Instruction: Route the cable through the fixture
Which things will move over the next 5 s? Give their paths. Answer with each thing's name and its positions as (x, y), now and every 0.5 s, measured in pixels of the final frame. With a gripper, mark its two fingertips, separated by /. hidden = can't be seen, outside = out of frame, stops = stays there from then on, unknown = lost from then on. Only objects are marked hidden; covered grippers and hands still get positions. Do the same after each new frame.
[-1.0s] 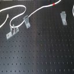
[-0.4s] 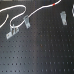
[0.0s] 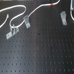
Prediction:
white cable with red band: (30, 15) (30, 14) (30, 14) stops
robot gripper: outside (64, 3)/(62, 1) (61, 5)/(60, 3) (58, 7)/(57, 5) (57, 11)/(56, 9) (57, 14)/(56, 13) (58, 16)/(56, 15) (58, 18)/(57, 17) (59, 20)/(58, 19) (61, 19)/(59, 18) (61, 18)/(59, 17)

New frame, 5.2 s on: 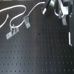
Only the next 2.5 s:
robot gripper: (60, 18)/(59, 17) (60, 15)/(59, 14) (59, 15)/(57, 14) (57, 16)/(56, 15) (56, 17)/(55, 16) (55, 18)/(54, 16)

